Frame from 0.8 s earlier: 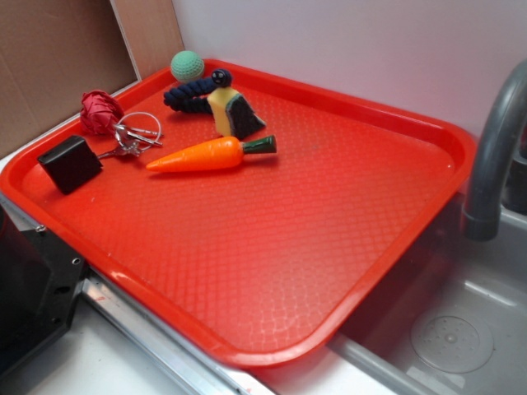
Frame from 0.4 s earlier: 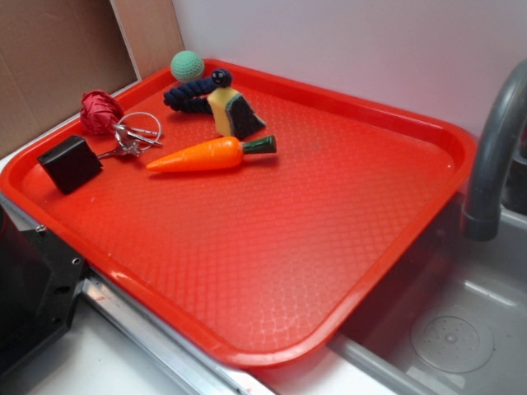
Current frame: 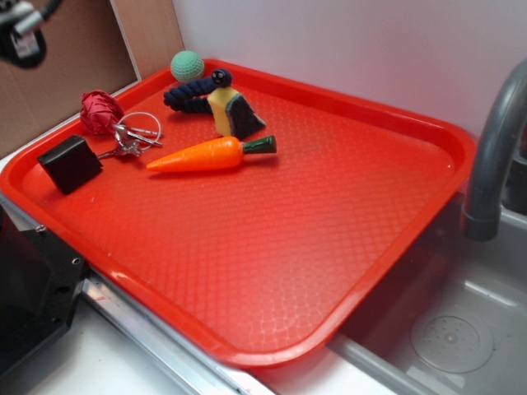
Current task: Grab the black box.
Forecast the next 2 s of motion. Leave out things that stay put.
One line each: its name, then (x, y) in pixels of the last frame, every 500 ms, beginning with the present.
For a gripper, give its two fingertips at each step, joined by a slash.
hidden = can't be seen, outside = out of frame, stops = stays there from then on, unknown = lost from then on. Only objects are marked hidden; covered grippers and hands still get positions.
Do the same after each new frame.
robot gripper: (31, 63)/(0, 45) (42, 132)/(8, 110) (80, 168)/(47, 145) (94, 186)/(66, 163) (87, 177)/(63, 156)

